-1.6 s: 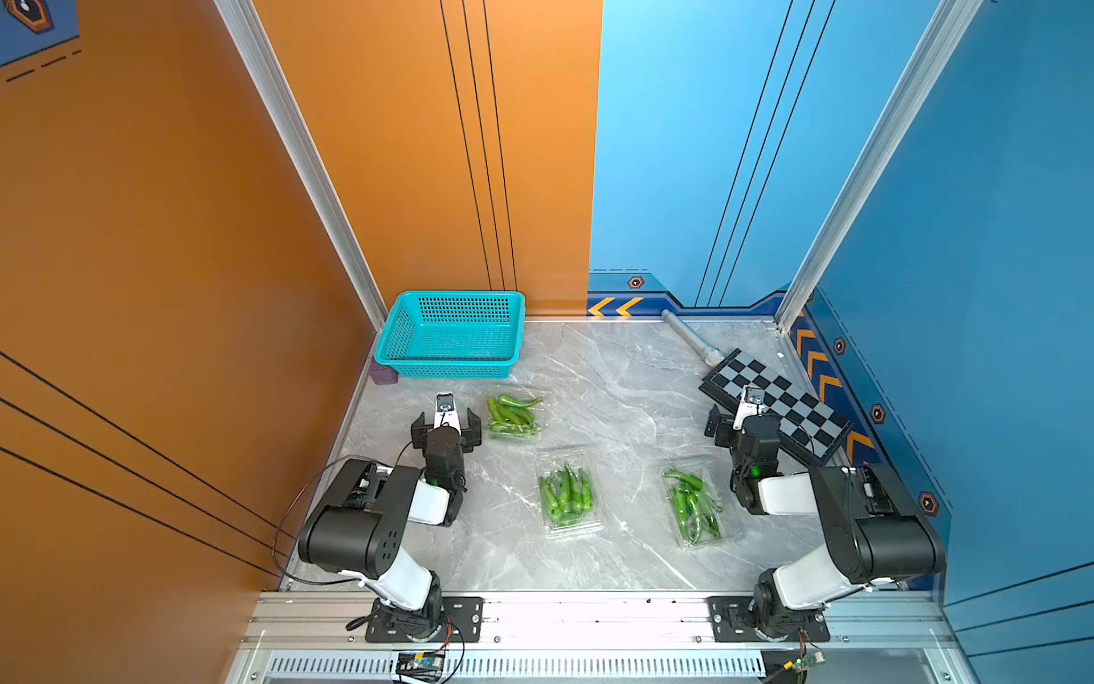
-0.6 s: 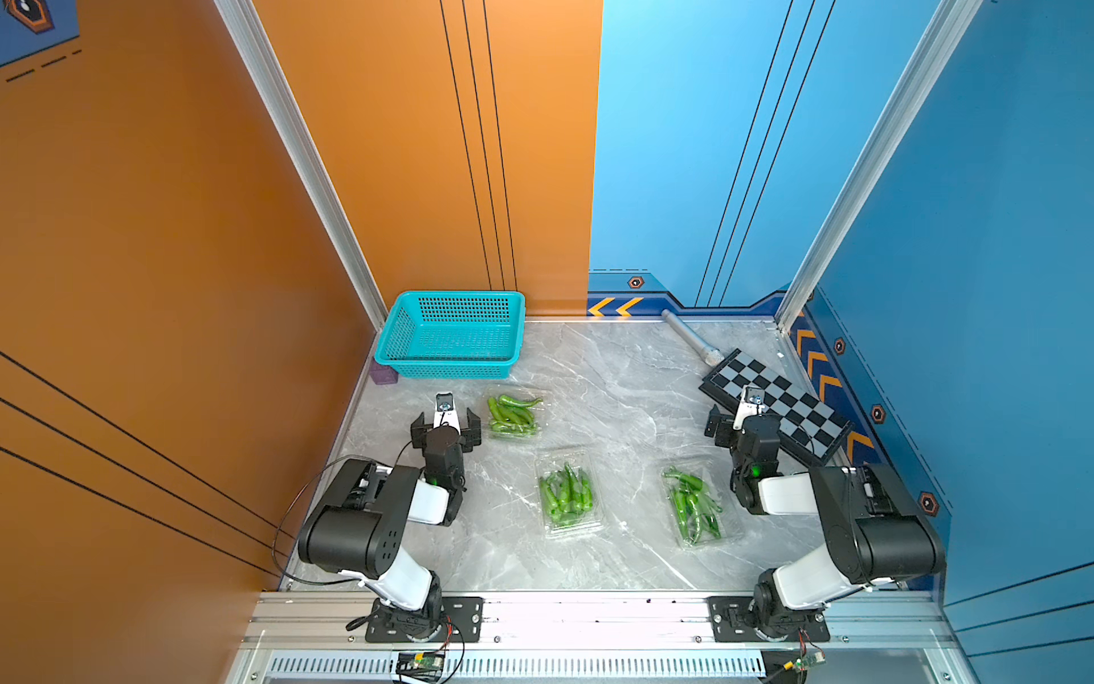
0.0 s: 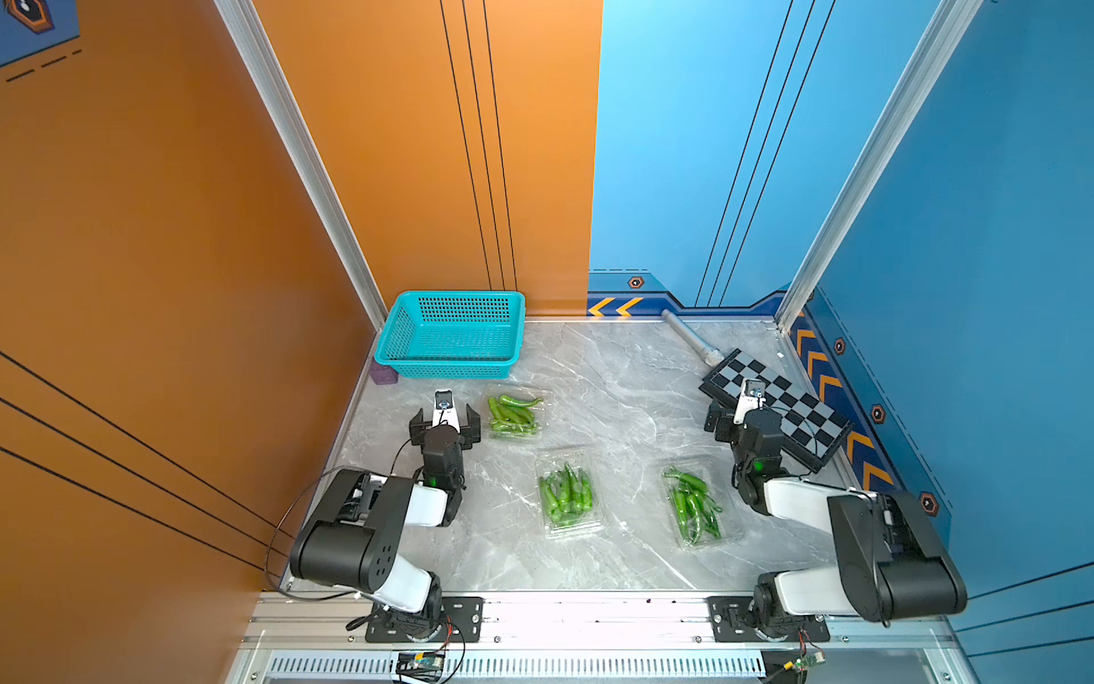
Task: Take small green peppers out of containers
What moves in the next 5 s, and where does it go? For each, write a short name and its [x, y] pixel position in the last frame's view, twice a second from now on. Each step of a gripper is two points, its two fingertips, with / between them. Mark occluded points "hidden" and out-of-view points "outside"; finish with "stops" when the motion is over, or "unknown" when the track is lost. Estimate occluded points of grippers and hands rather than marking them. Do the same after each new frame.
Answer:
robot's left gripper: [425, 410]/[467, 407] [420, 401]/[467, 396] [439, 405]/[483, 397] [456, 445]/[491, 423] [461, 459]/[480, 429] stops
robot's right gripper: [714, 402]/[758, 407] [705, 378]/[750, 382] [640, 380]/[682, 375] [584, 383]/[621, 375] [552, 377]/[585, 379] [543, 375]/[574, 379] [524, 353]/[545, 359] [511, 339]/[529, 346] [509, 351]/[526, 355] [508, 349]/[522, 352] [512, 352]/[516, 353]

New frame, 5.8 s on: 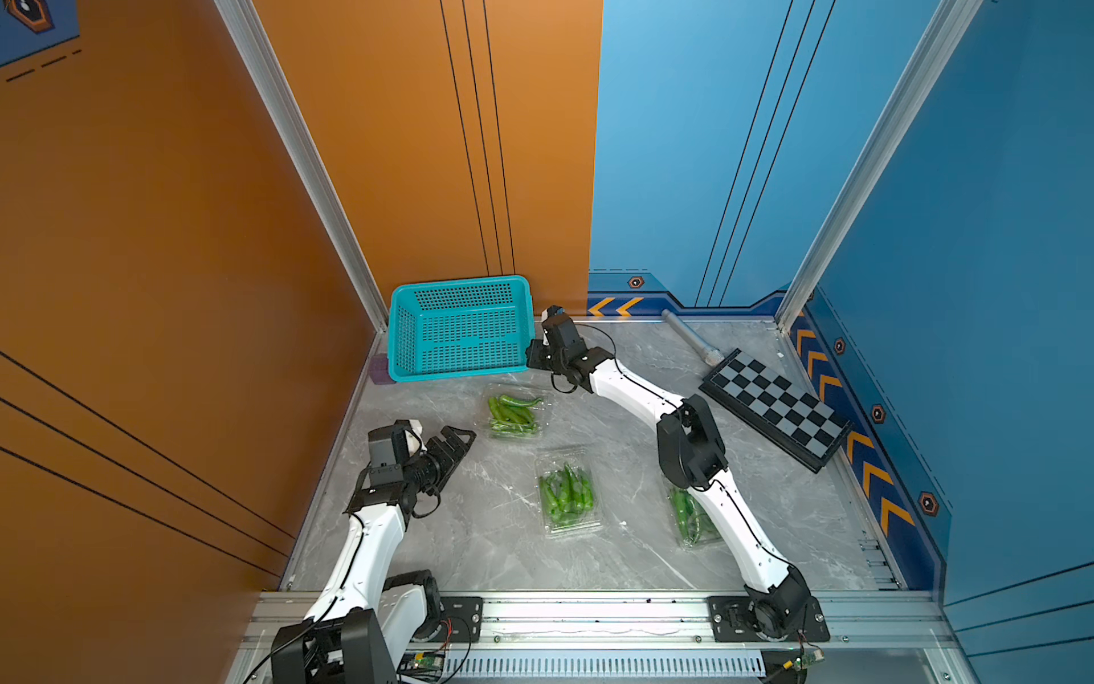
teal plastic basket: [462, 327] [517, 320] [564, 343] [597, 363] [617, 368] stops
robot's right gripper: [528, 350]/[532, 351] [583, 334]/[586, 335] [625, 368]/[628, 370] [661, 394]/[664, 396] [682, 403]/[685, 405] [675, 396]/[700, 409] [615, 382]/[638, 384] [543, 404]/[564, 402] [537, 412]/[559, 412] [528, 419]/[552, 419] [520, 419]/[544, 418]

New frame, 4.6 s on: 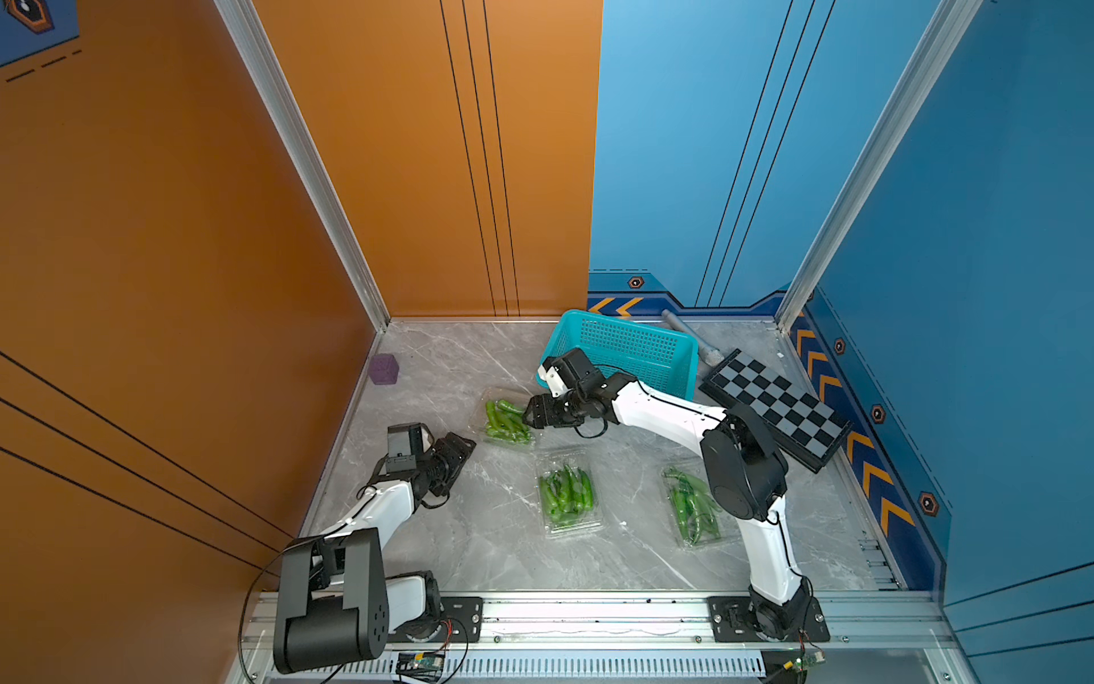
clear container of green peppers: [508, 421] [506, 421] [506, 421] [504, 419] [504, 417] [503, 417] [500, 412] [497, 405] stops
robot's left gripper: [459, 469]/[474, 443] [458, 458]/[467, 442] [458, 449]/[467, 434] [459, 443]/[467, 428] [456, 439]/[464, 425] [457, 440]/[464, 427] [458, 437]/[464, 424] [461, 419]/[468, 407] [469, 416]/[475, 404] [455, 421]/[460, 408] [455, 420]/[461, 408]
robot's right gripper: [524, 420]/[547, 419] [521, 419]/[544, 418] [518, 422]/[541, 422] [519, 422]/[542, 422] [524, 416]/[547, 417] [519, 409]/[542, 410] [517, 407]/[539, 409] [514, 411]/[536, 412] [518, 416]/[539, 415] [517, 370]/[537, 364] [511, 376]/[529, 364]

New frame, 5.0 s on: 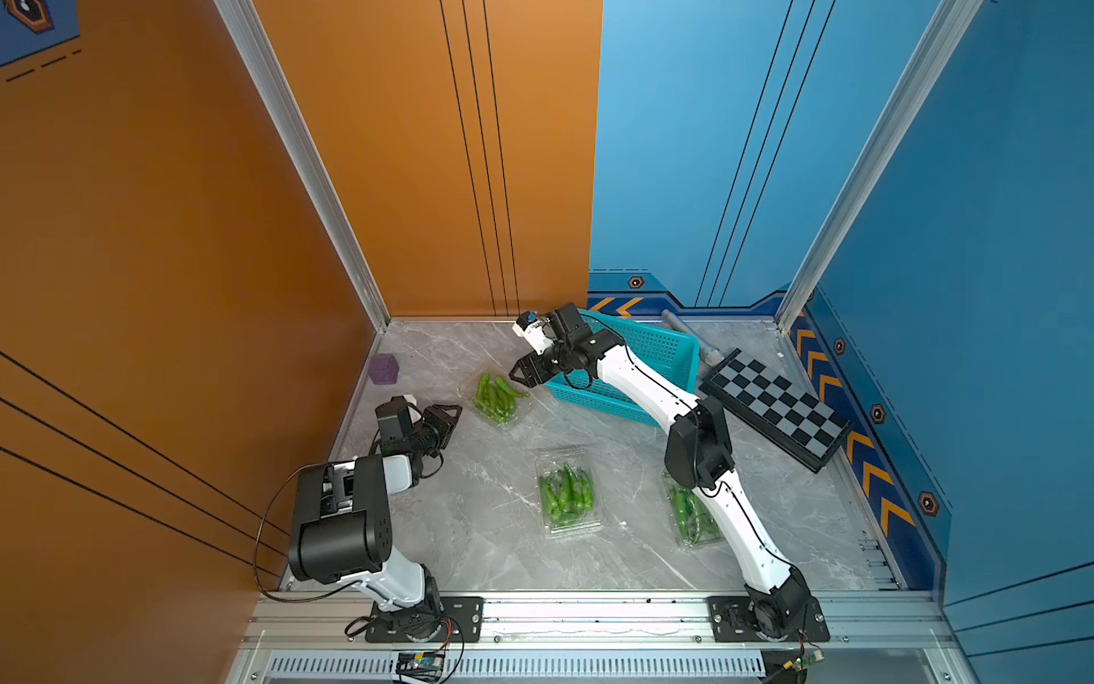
robot's left gripper: [455, 420]/[461, 408] [456, 420]/[462, 408] [457, 420]/[462, 408] [458, 420]/[463, 409] [458, 421]/[463, 409] [458, 420]/[462, 409] [456, 416]/[460, 405] [456, 409]/[461, 399] [456, 406]/[460, 396] [461, 402]/[465, 392] [474, 403]/[478, 394]
robot's right gripper: [510, 376]/[529, 364] [503, 381]/[522, 367] [495, 386]/[514, 370] [495, 387]/[515, 371] [489, 391]/[509, 374] [488, 398]/[508, 382] stops

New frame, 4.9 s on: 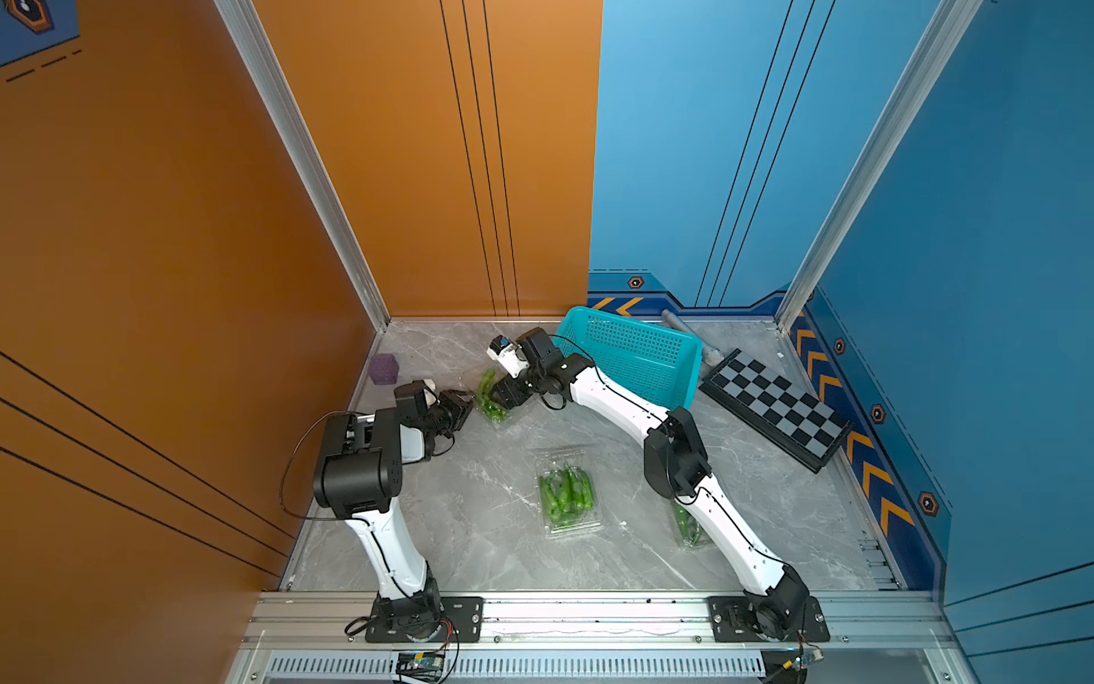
clear container of green peppers: [496, 397] [496, 397] [499, 405] [502, 419] [503, 424] stops
robot's left gripper: [473, 404]/[477, 393] [477, 394]/[477, 394] [479, 401]/[479, 401] [480, 419]/[480, 419] [478, 419]/[478, 419] [480, 426]/[480, 426] stops
robot's right gripper: [490, 398]/[508, 383] [490, 398]/[509, 383] [492, 406]/[511, 389] [491, 430]/[513, 405] [496, 427]/[519, 403] [479, 446]/[500, 419] [484, 453]/[503, 428] [482, 455]/[502, 429] [482, 450]/[501, 426] [487, 442]/[501, 425] [495, 437]/[498, 433]

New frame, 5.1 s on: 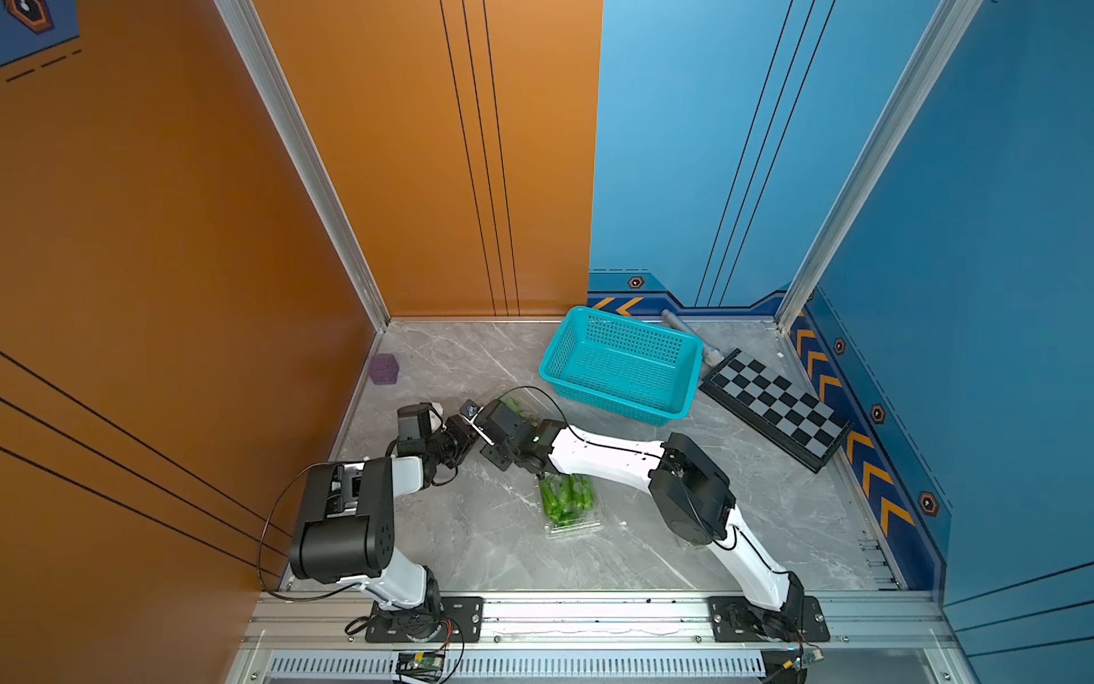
robot's right gripper: [495, 436]/[497, 433] [508, 430]/[508, 429] [507, 433]/[507, 432] [510, 422]/[511, 420] [504, 422]/[522, 405] [524, 410]/[543, 391] [508, 426]/[525, 408] [513, 410]/[530, 394] [510, 408]/[525, 393] [506, 413]/[520, 399] [501, 418]/[514, 405]

